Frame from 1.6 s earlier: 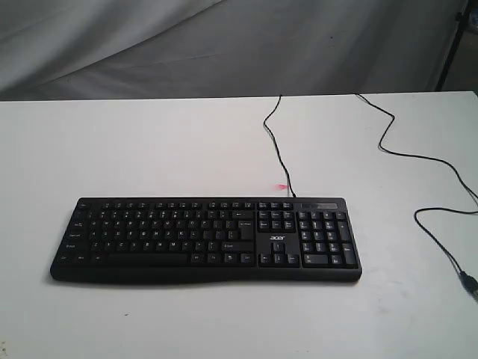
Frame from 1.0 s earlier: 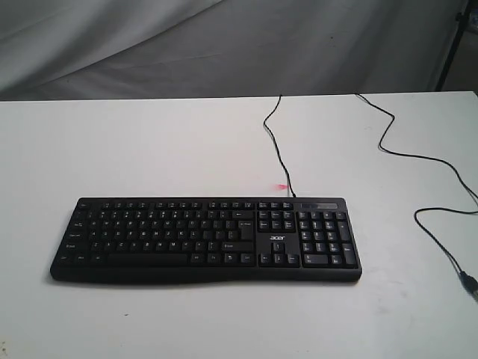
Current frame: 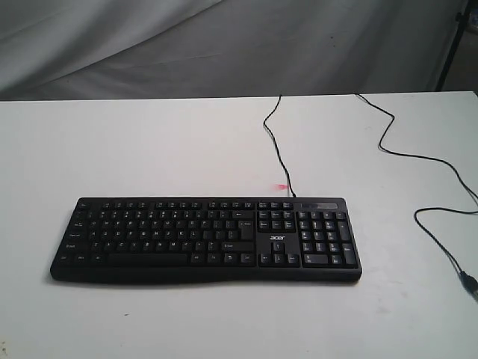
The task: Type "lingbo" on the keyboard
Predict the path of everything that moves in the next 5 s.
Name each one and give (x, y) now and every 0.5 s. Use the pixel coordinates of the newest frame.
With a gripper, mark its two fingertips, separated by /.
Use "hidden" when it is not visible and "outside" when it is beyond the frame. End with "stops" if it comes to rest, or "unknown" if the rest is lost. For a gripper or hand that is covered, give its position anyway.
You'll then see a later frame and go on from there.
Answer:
robot's right gripper: outside (253, 186)/(253, 186) (188, 199)/(188, 199) (176, 223)/(176, 223) (178, 220)/(178, 220) (192, 225)/(192, 225) (187, 221)/(187, 221) (190, 229)/(190, 229) (190, 230)/(190, 230) (177, 202)/(177, 202) (173, 212)/(173, 212)

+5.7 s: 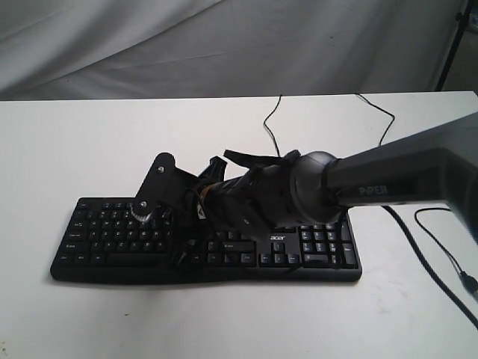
robot's right gripper: (173, 215)/(173, 215) (175, 220)/(175, 220) (172, 213)/(172, 213) (153, 230)/(153, 230) (153, 239)/(153, 239) (154, 241)/(154, 241) (153, 242)/(153, 242) (136, 216)/(136, 216) (136, 224)/(136, 224) (140, 225)/(140, 225) (141, 230)/(141, 230)

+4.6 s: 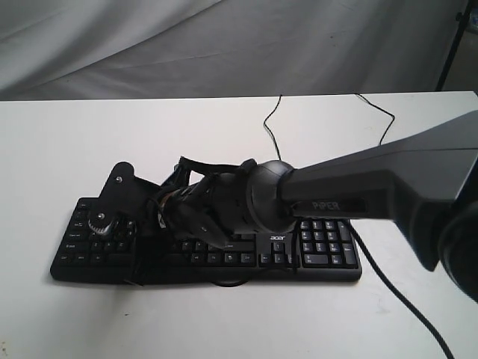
robot's right gripper: (140, 226)/(140, 226) (141, 230)/(141, 230) (147, 226)/(147, 226) (140, 233)/(140, 233) (141, 235)/(141, 235) (144, 243)/(144, 243) (161, 219)/(161, 219) (190, 203)/(190, 203) (190, 209)/(190, 209) (187, 211)/(187, 211) (189, 220)/(189, 220)

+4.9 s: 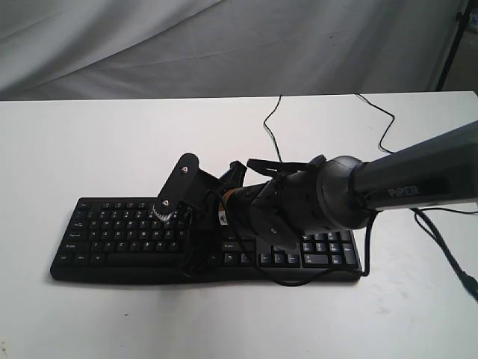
robot's right gripper: (188, 216)/(188, 216) (186, 212)/(186, 212) (195, 207)/(195, 207) (258, 182)/(258, 182) (366, 171)/(366, 171) (380, 165)/(380, 165) outside outside outside stops

